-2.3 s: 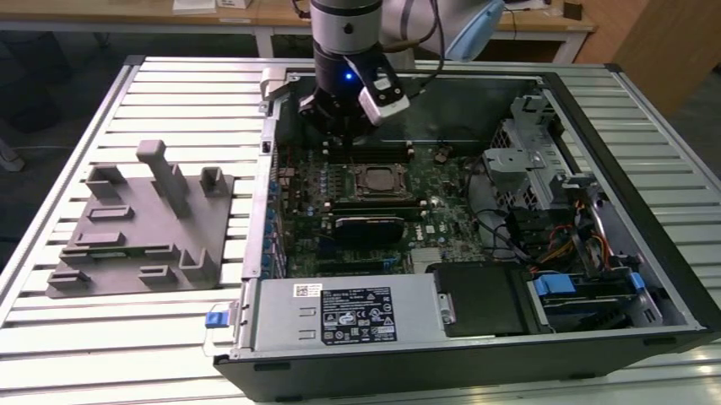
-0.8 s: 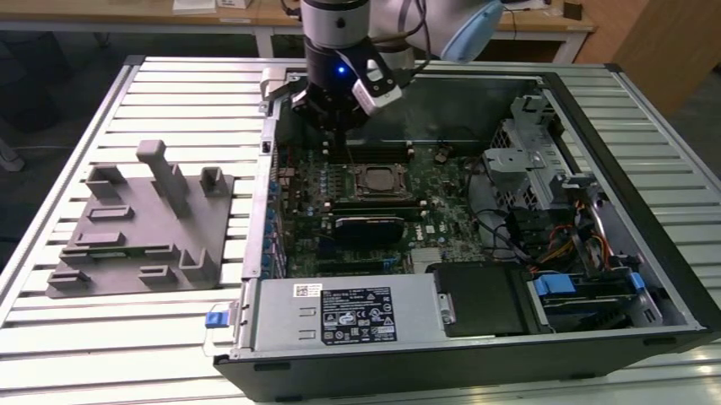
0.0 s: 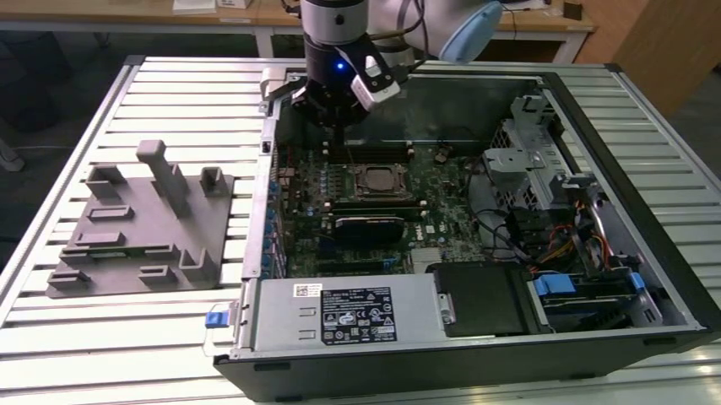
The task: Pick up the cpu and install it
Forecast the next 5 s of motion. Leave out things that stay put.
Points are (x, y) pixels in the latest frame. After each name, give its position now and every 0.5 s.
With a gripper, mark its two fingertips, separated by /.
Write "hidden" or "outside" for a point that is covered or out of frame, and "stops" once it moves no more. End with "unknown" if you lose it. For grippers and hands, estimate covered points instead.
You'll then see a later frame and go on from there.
thin metal CPU socket lever: (347, 153) (349, 152) (351, 152) (354, 151) (361, 153) (369, 155) stops
gripper: (338, 147)/(338, 147) (342, 147)/(341, 147) (344, 147)/(344, 147) (348, 147)/(347, 147) (352, 147)/(352, 147) (358, 147)/(358, 147) (359, 144)/(359, 144) (361, 145)/(361, 145) (365, 149)/(364, 149) (370, 151)/(370, 151) (373, 153)/(373, 153)

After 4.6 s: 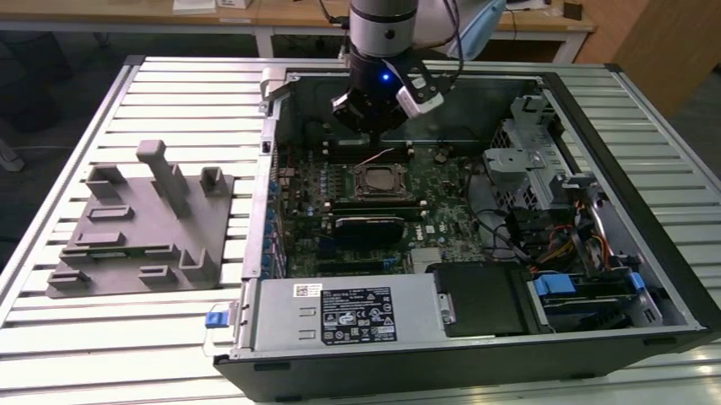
gripper: (372, 151)/(371, 151) (373, 153)/(373, 153) (374, 154)/(374, 154) (377, 155)/(376, 155) (378, 155)/(378, 155) (379, 155)/(378, 155) (379, 156)/(379, 156) (380, 156)/(380, 156) (381, 157)/(381, 157) stops

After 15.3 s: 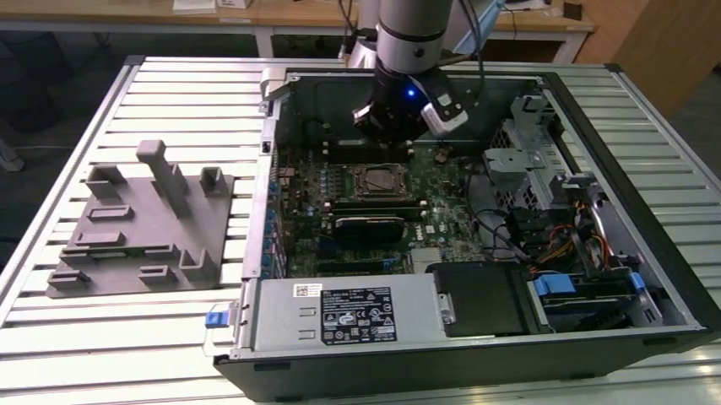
gripper: (389, 161)/(389, 161) (390, 166)/(390, 166) (391, 167)/(390, 167) (391, 164)/(391, 164) (392, 168)/(392, 169) (393, 175)/(393, 175) (393, 179)/(393, 179) (393, 182)/(392, 182) (392, 185)/(392, 185) (385, 187)/(385, 187) (380, 188)/(380, 188)

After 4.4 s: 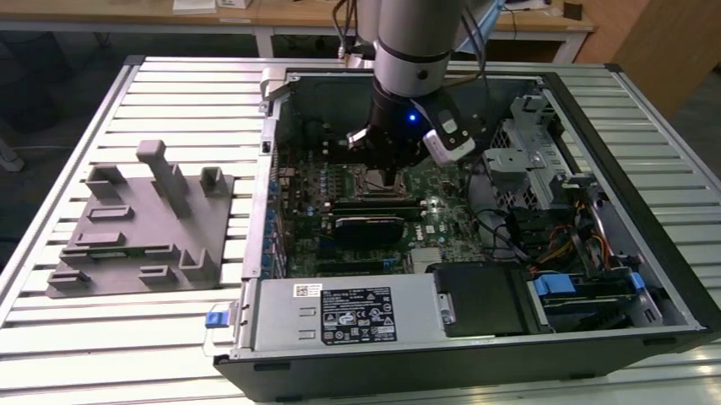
gripper: (387, 187)/(387, 187) (381, 187)/(381, 187) (379, 189)/(378, 189) (375, 191)/(374, 191) (372, 194)/(372, 194) (371, 197)/(371, 197) (371, 198)/(371, 198) (370, 200)/(370, 201) stops

